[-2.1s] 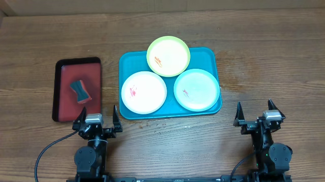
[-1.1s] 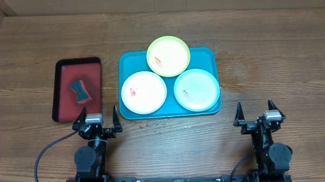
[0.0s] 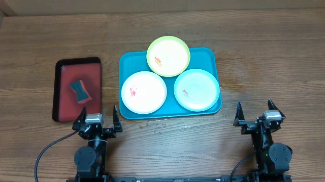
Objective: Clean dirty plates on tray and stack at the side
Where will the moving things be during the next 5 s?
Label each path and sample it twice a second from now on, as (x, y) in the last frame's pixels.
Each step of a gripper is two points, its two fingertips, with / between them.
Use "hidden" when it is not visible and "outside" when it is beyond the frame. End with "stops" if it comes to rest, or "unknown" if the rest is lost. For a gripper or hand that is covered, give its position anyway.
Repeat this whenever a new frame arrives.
robot's left gripper: (85, 109)/(113, 107) (85, 109)/(113, 107) (86, 107)/(114, 106) (67, 110)/(106, 114) (79, 60)/(114, 66) (73, 54)/(104, 54) (52, 91)/(73, 73) (67, 99)/(87, 84) (76, 101)/(95, 90) (75, 101)/(89, 93) (77, 102)/(91, 94)

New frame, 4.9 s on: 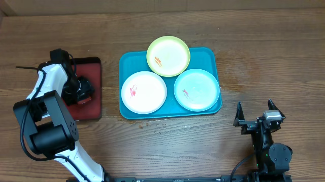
robot's left gripper: (76, 101)/(90, 92) (78, 103)/(91, 95) (78, 101)/(90, 95) (82, 98)/(89, 95) (71, 91)/(91, 82) (79, 83)/(81, 83) (77, 96)/(89, 90) (71, 96)/(92, 86) (81, 93)/(82, 92) (64, 70)/(65, 70) (75, 86)/(76, 86)

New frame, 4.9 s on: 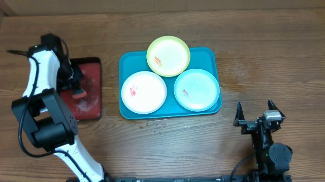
green and pink sponge: (77, 86) (82, 90) (85, 89) (97, 77) (138, 88) (147, 91) stops
robot's left gripper: (76, 86)/(76, 86) (57, 54)/(57, 54) (85, 95)/(85, 95) (105, 68)/(105, 68) (148, 87)/(148, 87) (146, 88)/(148, 88) (134, 83)/(142, 82) (98, 63)/(125, 55) (105, 75)/(130, 69) stops
robot's right gripper: (238, 103)/(267, 101) (238, 103)/(267, 101) (238, 103)/(267, 101) (238, 103)/(267, 101) (238, 103)/(267, 101) (238, 103)/(267, 101) (238, 103)/(267, 101) (238, 103)/(267, 101) (229, 114)/(258, 96) (219, 83)/(240, 67) (166, 89)/(188, 84)

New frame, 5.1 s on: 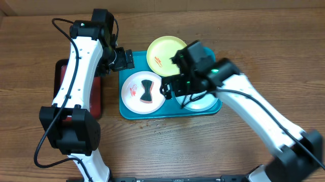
green and pink sponge: (147, 91) (147, 91) (147, 91) (147, 91) (147, 91) (147, 91) (147, 91) (145, 91) (137, 90) (130, 84) (138, 84)
robot's left gripper: (106, 74)/(131, 68) (106, 74)/(131, 68) (107, 73)/(131, 67) (108, 73)/(133, 67) (119, 77)/(139, 73) (138, 86)/(149, 85) (142, 91)/(151, 90) (142, 92)/(147, 91) (133, 91)/(133, 91) (130, 83)/(131, 83) (139, 86)/(139, 86)
robot's right gripper: (161, 92)/(183, 87) (154, 80)/(173, 75) (160, 83)/(171, 81) (163, 88)/(171, 87) (166, 90)/(170, 90) stops

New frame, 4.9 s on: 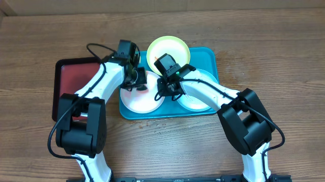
green and pink sponge: (141, 82) (127, 92) (142, 76) (139, 89) (123, 87) (135, 85) (147, 88) (139, 83) (140, 81) (138, 90) (123, 86)
yellow-green plate: (168, 56) (168, 56) (168, 56) (168, 56) (168, 56) (168, 56) (168, 56) (171, 54) (174, 53) stops
robot's left gripper: (141, 82)/(141, 82) (122, 92)/(122, 92) (143, 76)/(144, 76) (138, 91)/(138, 91) (116, 88)/(116, 88) (134, 75)/(134, 75) (146, 90)/(146, 90) (125, 89)/(125, 89) (145, 79)/(145, 79) (143, 95)/(143, 95) (115, 90)/(116, 90)

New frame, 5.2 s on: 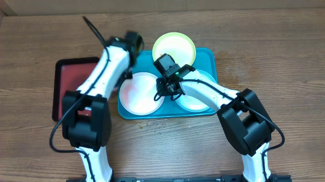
green and pink sponge: (117, 81) (82, 82) (72, 87) stops
pale pink plate: (142, 94) (137, 94) hidden (141, 63) (136, 68) (157, 72) (208, 59) (243, 66) (246, 68) stops
robot's left gripper: (109, 79)/(109, 79) (78, 82)/(78, 82) (68, 87)/(68, 87) (68, 87)/(68, 87) (68, 86)/(68, 86) (68, 86)/(68, 86) (68, 86)/(68, 86) (68, 86)/(68, 86) (68, 86)/(68, 86) (68, 85)/(68, 85) (69, 83)/(69, 83)
robot's right gripper: (165, 90)/(167, 90) (159, 86)/(159, 86) (150, 66)/(150, 66) (149, 56)/(149, 56) (146, 60)/(146, 60) (175, 63)/(175, 63) (242, 56)/(242, 56) (271, 72)/(271, 72) (256, 64)/(268, 71) (212, 23)/(231, 21) (184, 48)/(198, 40)

